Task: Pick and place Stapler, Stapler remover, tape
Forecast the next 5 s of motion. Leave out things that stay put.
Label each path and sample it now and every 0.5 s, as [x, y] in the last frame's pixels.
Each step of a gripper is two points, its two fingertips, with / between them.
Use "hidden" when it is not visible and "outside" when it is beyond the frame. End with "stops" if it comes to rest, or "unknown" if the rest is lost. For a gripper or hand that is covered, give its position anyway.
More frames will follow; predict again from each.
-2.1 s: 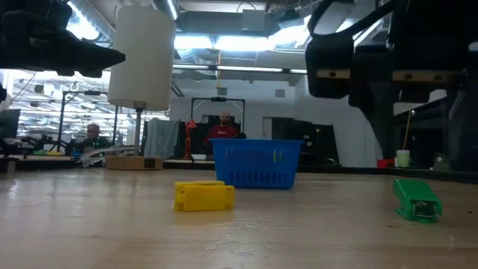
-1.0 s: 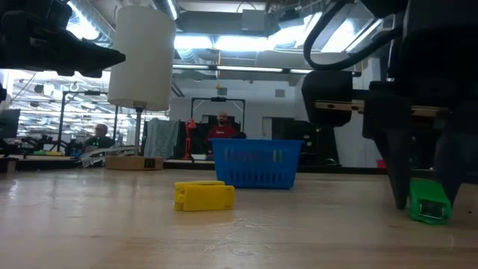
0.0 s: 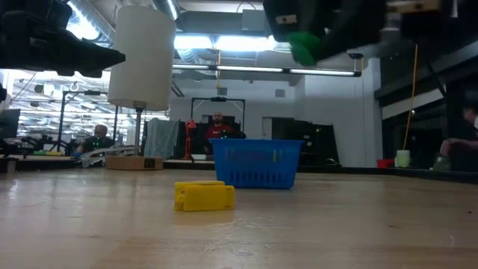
green stapler: [304, 48] [283, 56] [262, 65] [254, 95] [253, 118] hidden hidden hidden hidden hidden hidden
robot's right gripper: [312, 56]/[297, 55] [277, 42]/[270, 43] [263, 65]/[259, 64] [254, 97]/[253, 96] [254, 121]/[254, 121] [250, 131]/[251, 131] [250, 128]/[251, 128] [253, 107]/[253, 109] [252, 76]/[250, 81] [265, 36]/[255, 48] [277, 17]/[263, 34]

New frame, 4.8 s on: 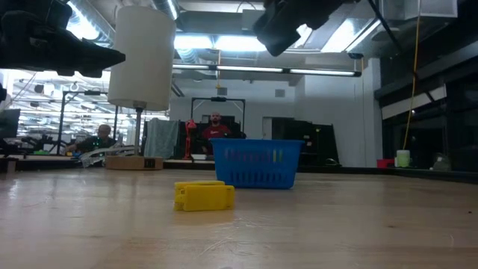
yellow stapler: [204, 196] [204, 196] [204, 196] [204, 196] [204, 196] [204, 196] [204, 196] [189, 140] hidden hidden [201, 4]
robot's right gripper: [276, 21]/[261, 36] [270, 14]/[259, 30] outside/[232, 11] outside/[192, 35] outside/[170, 28] [189, 153]/[171, 145] [216, 203]/[202, 190] [214, 168]/[211, 167] outside outside [207, 5]/[206, 9]

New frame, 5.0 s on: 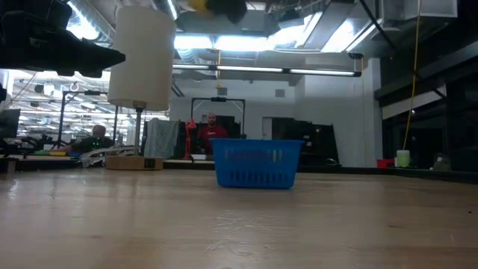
yellow stapler: [201, 4] [218, 52] [229, 92] hidden hidden hidden hidden hidden hidden hidden hidden
robot's right gripper: [207, 5]/[206, 9] [223, 50]/[223, 52] [234, 89]/[235, 90] [246, 137]/[247, 137] [247, 147]/[249, 146] [244, 146]/[250, 145] [236, 123]/[242, 123] [222, 86]/[226, 90] [208, 59]/[212, 68] [184, 29]/[193, 44] [172, 7]/[183, 26]

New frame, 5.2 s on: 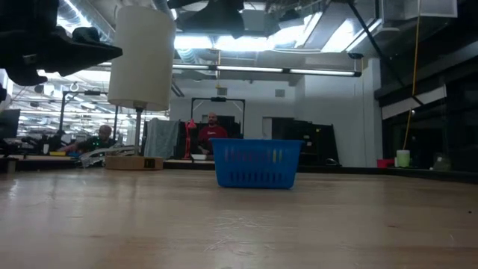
robot's left gripper: [120, 52]/[115, 54] [124, 61]/[121, 54] [125, 63]/[122, 54] [125, 60]/[121, 54] [115, 65]/[102, 59] [41, 48]/outside outside outside outside outside [42, 138]/[27, 134]
robot's right gripper: [170, 3]/[183, 23] outside/[182, 20] outside/[182, 20] outside/[182, 22] [171, 4]/[184, 26] outside/[180, 21] [176, 5]/[186, 29] [179, 9]/[188, 32] [178, 9]/[188, 32] [178, 8]/[188, 33] [184, 16]/[196, 42]

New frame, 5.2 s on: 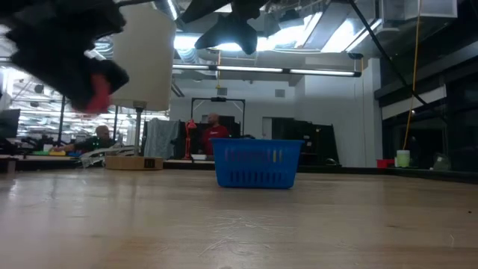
pink staple remover: [96, 95] [156, 59] [180, 31] [183, 34] [196, 51] [222, 83] [238, 109] [249, 131] hidden hidden hidden
robot's left gripper: [93, 113]/[85, 110] [175, 58]/[174, 54] [186, 36]/[184, 32] [187, 39]/[185, 31] [188, 44]/[186, 30] [179, 41]/[173, 24] [168, 51]/[158, 34] [166, 53]/[156, 35] [165, 54]/[157, 35] [163, 56]/[153, 37] [157, 48]/[138, 28]
robot's right gripper: [185, 17]/[196, 43] [184, 19]/[195, 41] [184, 23]/[194, 43] [187, 29]/[189, 33] [200, 46]/[202, 50] [227, 82]/[228, 85] [236, 106]/[239, 108] [251, 126]/[253, 126] [250, 135]/[258, 136] [243, 134]/[255, 139] [224, 115]/[235, 121]

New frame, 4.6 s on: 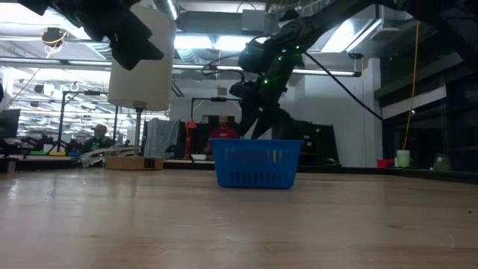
robot's left gripper: [162, 55]/[150, 36] [152, 44]/[128, 25] [66, 28]/outside outside outside outside outside [135, 26]/[126, 17] outside outside outside
robot's right gripper: [242, 133]/[253, 137] [222, 110]/[233, 117] [217, 59]/[232, 76] outside/[222, 6] outside outside outside outside outside outside outside

